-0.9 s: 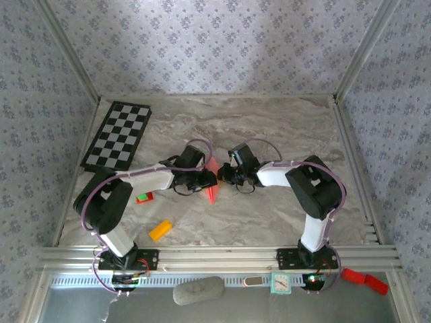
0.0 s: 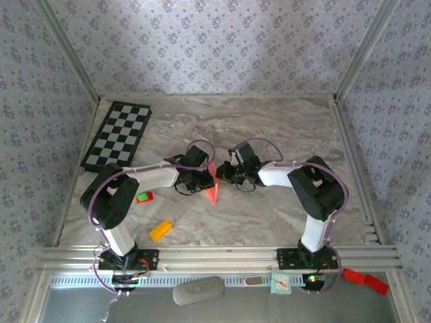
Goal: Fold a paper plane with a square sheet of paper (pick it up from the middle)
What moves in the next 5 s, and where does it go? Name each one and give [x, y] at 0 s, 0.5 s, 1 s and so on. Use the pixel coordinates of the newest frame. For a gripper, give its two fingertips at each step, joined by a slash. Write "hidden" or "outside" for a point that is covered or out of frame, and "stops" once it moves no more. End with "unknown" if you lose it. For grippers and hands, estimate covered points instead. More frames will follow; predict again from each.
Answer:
red paper plane: [211, 180] [211, 179] [211, 168] [212, 163] [214, 164] [214, 157] [213, 143] stops
robot's left gripper: [208, 187]/[212, 186] [209, 187]/[210, 187] [207, 173]/[209, 173] [208, 170]/[211, 170] [208, 173]/[212, 173] [208, 165]/[214, 165] [210, 148]/[215, 148] [207, 149]/[215, 149] [206, 148]/[216, 147] stops
robot's right gripper: [216, 175]/[218, 176] [216, 170]/[221, 173] [237, 161]/[247, 165] [248, 159]/[259, 163] [249, 159]/[260, 163] [249, 158]/[260, 163] [250, 158]/[261, 163] [250, 159]/[261, 164] stops

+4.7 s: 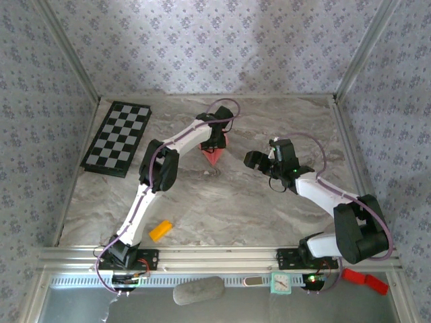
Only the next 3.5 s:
robot's left gripper: [207, 147]/[217, 146] [207, 146]/[219, 145] [199, 123]/[216, 121] [133, 137]/[158, 129] [98, 171]/[121, 158] [113, 164]/[137, 158] [122, 158]/[145, 155] [122, 155]/[144, 152]
robot's right gripper: [247, 159]/[264, 165] [248, 159]/[264, 166] [256, 142]/[278, 146] [287, 130]/[314, 135] [301, 157]/[325, 165] [290, 153]/[314, 155] [289, 157]/[312, 159] [289, 152]/[312, 154]

